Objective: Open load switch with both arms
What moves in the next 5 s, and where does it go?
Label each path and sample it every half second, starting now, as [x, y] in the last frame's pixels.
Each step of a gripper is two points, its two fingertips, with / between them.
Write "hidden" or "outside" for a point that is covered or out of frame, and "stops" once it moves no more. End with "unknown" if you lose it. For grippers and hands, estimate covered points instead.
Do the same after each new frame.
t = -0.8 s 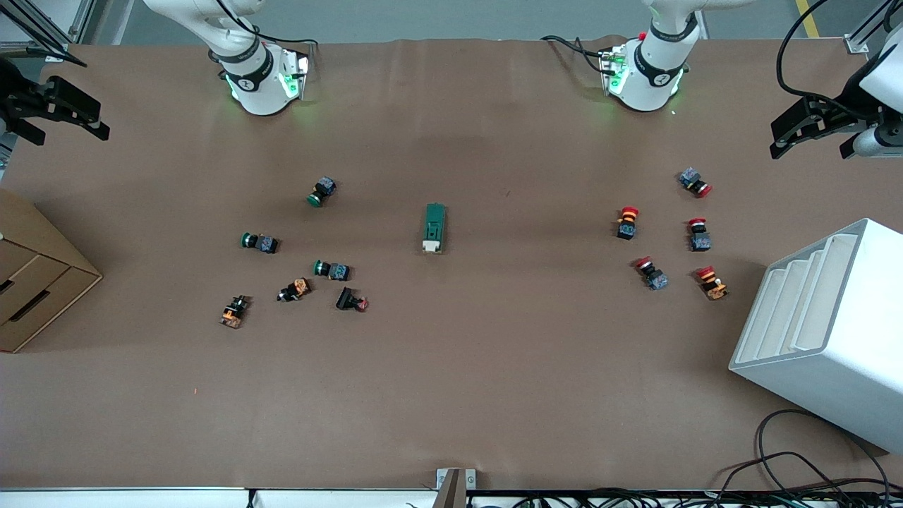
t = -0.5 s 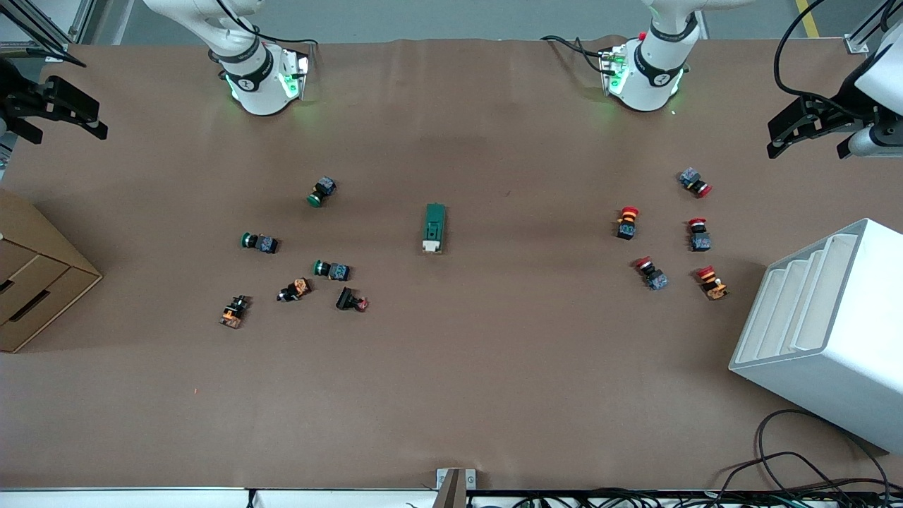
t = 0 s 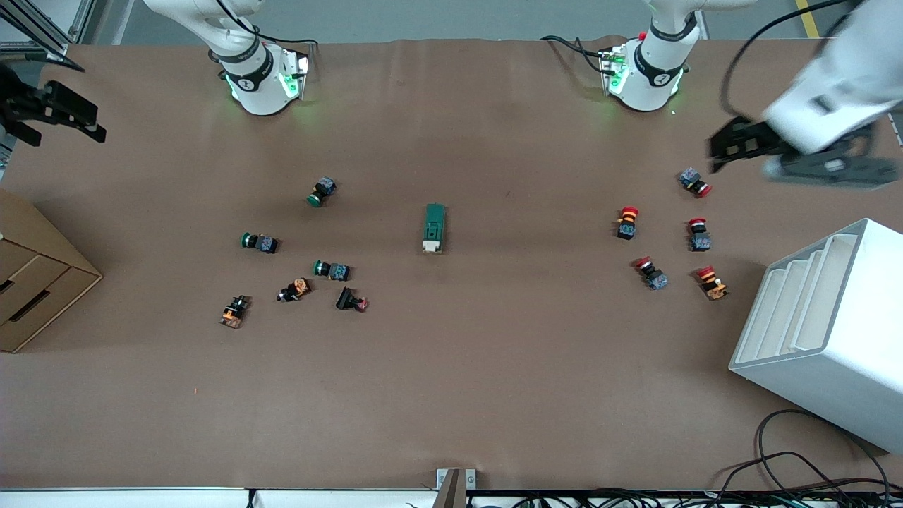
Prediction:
robot's left gripper: [714, 169]/[776, 174] [504, 190]/[554, 191] [425, 174]/[466, 169] [429, 169]/[465, 166] [427, 179]/[460, 180] [419, 187]/[452, 190] [421, 198]/[453, 201] stops
robot's right gripper: [43, 143]/[104, 139] [75, 229]/[130, 228] [128, 222]/[176, 238] [240, 217]/[274, 248] [336, 231]/[356, 269] [400, 229]/[408, 267] [424, 223]/[429, 259] [422, 205]/[428, 240] [423, 185]/[431, 219] [425, 181]/[433, 215] [428, 177]/[436, 210]

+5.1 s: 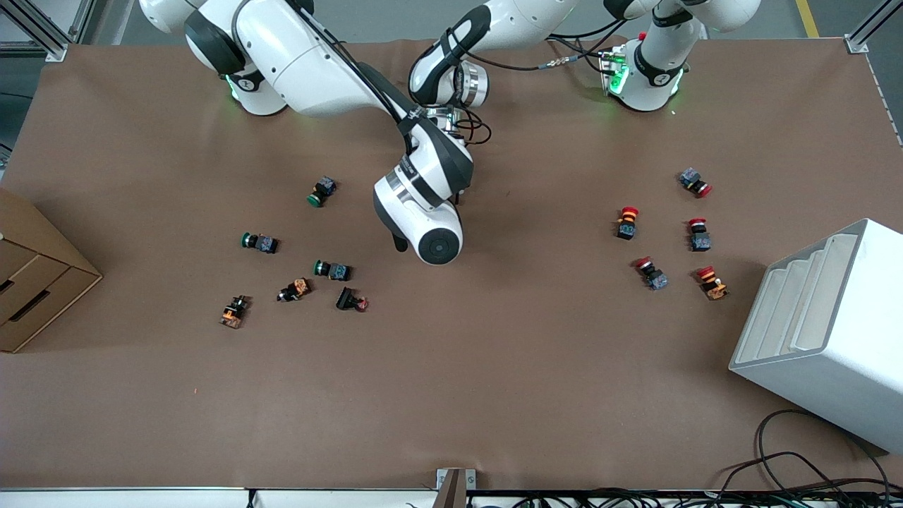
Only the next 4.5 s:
robot's left gripper: [423, 201]/[456, 204] [422, 201]/[456, 204] [408, 202]/[444, 199] [414, 211]/[454, 200] [481, 240]/[527, 223] [618, 260]/[671, 241] [739, 240]/[801, 233] [755, 174]/[819, 170] [736, 160]/[798, 158] [751, 160]/[813, 161]
robot's right gripper: [427, 178]/[435, 212] [377, 216]/[400, 249] [251, 241]/[292, 261] [105, 248]/[155, 253] [22, 220]/[79, 222] [46, 212]/[102, 211] [54, 197]/[111, 196] [44, 170]/[102, 170] [39, 140]/[100, 138] [40, 140]/[100, 137]

